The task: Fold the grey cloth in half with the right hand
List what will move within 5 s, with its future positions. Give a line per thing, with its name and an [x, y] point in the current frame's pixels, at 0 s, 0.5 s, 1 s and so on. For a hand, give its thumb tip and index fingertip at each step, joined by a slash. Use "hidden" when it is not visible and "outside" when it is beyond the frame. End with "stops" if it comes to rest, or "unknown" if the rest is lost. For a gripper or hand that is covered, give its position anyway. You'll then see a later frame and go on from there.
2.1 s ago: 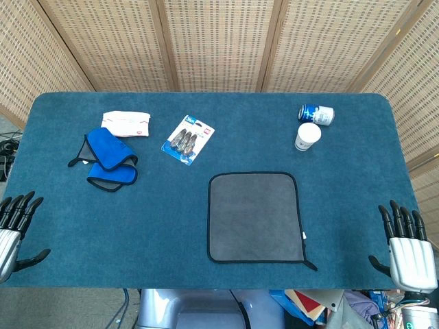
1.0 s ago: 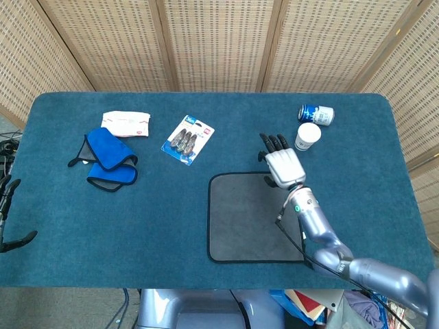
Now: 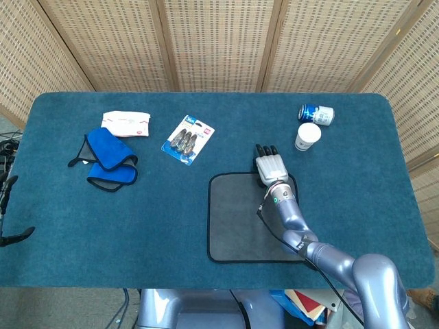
grey cloth with green underside: [255, 218] [255, 218] [255, 218] [255, 221] [254, 225] [254, 232] [256, 236] stops
left robot hand: [34, 228]/[17, 176] [35, 227]/[19, 176] [37, 227]/[21, 177] [38, 230]/[23, 178] [40, 233]/[25, 181] [40, 236]/[27, 183] stops
right robot hand: [259, 179]/[255, 169] [259, 179]/[256, 172] [260, 180]/[257, 174] [260, 191]/[257, 186] [261, 208]/[256, 204] [265, 228]/[259, 222] [270, 243]/[265, 236] [272, 252]/[267, 246] [269, 258]/[265, 252] [269, 262]/[264, 255] [270, 263]/[259, 245]

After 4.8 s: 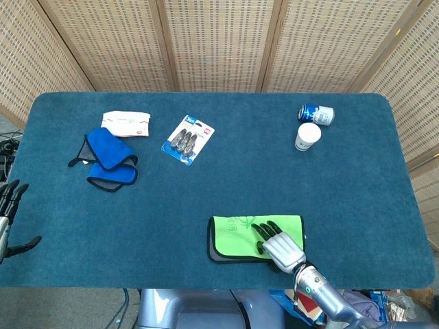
right robot hand: [268, 264]/[261, 254] [274, 263]/[254, 231] [255, 261]/[239, 243] [239, 258]/[226, 245] [233, 256]/[224, 247] [233, 256]/[227, 250] [233, 257]/[229, 253] [233, 259]/[229, 255] [231, 263]/[226, 259] [228, 263]/[224, 259] [233, 267]/[207, 241]

